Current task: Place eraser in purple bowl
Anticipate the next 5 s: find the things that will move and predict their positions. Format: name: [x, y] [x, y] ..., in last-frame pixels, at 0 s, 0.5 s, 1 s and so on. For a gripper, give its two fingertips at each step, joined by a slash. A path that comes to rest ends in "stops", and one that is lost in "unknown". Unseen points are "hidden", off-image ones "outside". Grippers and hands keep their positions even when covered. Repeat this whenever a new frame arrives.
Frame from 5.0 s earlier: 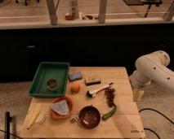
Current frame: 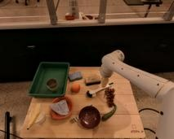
wooden block eraser: [93, 81] [93, 81] [93, 81] [93, 81] [93, 81] [93, 81] [93, 81] [92, 80] [92, 79] [91, 77] [90, 75]
robot's right gripper: [103, 87]/[100, 72] [103, 86]/[100, 71] [103, 86]/[100, 71] [103, 86]/[100, 71] [103, 86]/[99, 71] [99, 85]/[95, 71] [97, 85]/[93, 73] [94, 83]/[93, 80] [93, 81]/[92, 80] [92, 75]/[92, 75] [92, 75]/[92, 74]

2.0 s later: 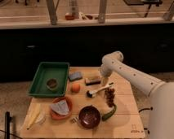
wooden block eraser: [93, 81] [93, 81] [93, 81] [92, 80] [92, 79] [91, 77] [90, 75] [90, 79] [90, 82] [90, 86] [90, 89]
robot's right gripper: [103, 86]/[99, 71] [99, 85]/[95, 71] [97, 85]/[93, 73] [94, 83]/[93, 80] [93, 81]/[92, 80] [92, 75]/[92, 75] [92, 75]/[92, 74] [94, 77]/[93, 76] [94, 80]/[93, 79] [94, 82]/[93, 81] [94, 85]/[93, 84]

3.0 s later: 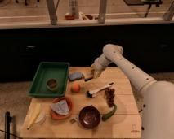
wooden block eraser: [90, 75] [90, 79] [90, 82] [90, 86] [90, 89] [90, 93] [90, 96] [90, 100] [89, 103] [89, 107] [89, 110]
robot's right gripper: [92, 75]/[92, 74] [94, 77]/[93, 76] [94, 80]/[93, 79] [94, 82]/[93, 81] [94, 85]/[93, 84] [93, 88]/[92, 87] [92, 93]/[91, 92] [91, 98]/[90, 97] [90, 102]/[89, 101] [92, 106]/[88, 104] [94, 110]/[86, 106]

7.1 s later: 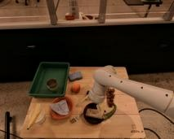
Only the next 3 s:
robot's right gripper: [101, 117]/[83, 106] [101, 116]/[82, 105] [101, 114]/[82, 104] [103, 114]/[84, 104] [104, 113]/[85, 102] stops

